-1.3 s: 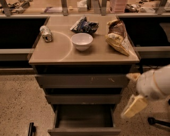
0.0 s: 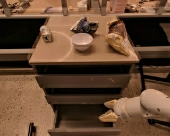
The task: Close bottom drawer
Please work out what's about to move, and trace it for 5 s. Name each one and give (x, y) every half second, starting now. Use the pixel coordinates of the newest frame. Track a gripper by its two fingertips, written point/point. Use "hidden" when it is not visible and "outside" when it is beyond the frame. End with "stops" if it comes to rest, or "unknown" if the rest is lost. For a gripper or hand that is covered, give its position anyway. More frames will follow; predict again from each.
robot gripper: (104, 104)/(99, 118) (102, 108)/(101, 113) (102, 112)/(102, 114) (103, 116)/(103, 118) (104, 120)/(104, 122) (103, 123)/(103, 125) (103, 126)/(103, 127) (103, 128)/(103, 129) (103, 130)/(103, 131) (102, 131)/(102, 132) (101, 130)/(101, 132)

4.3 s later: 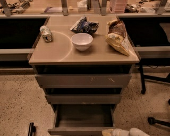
grey drawer: (84, 120) (84, 119) (84, 118) (84, 114) (84, 112) (84, 111) (84, 110) (84, 109) stops
robot gripper: (102, 131)/(102, 133) (102, 130)/(102, 132) (100, 130)/(100, 131) (97, 125)/(97, 126) (96, 121)/(96, 122) (95, 118)/(95, 119) (96, 116)/(96, 117) (96, 115)/(96, 116) (96, 114)/(96, 115) (97, 112)/(97, 114) (98, 112)/(98, 113)

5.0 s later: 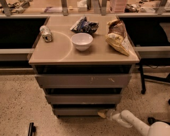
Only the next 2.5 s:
robot gripper: (98, 112)/(98, 113) (100, 114)/(100, 116) (100, 115)/(100, 117) (101, 115)/(99, 117) (103, 113)/(97, 118) (104, 113)/(97, 122)

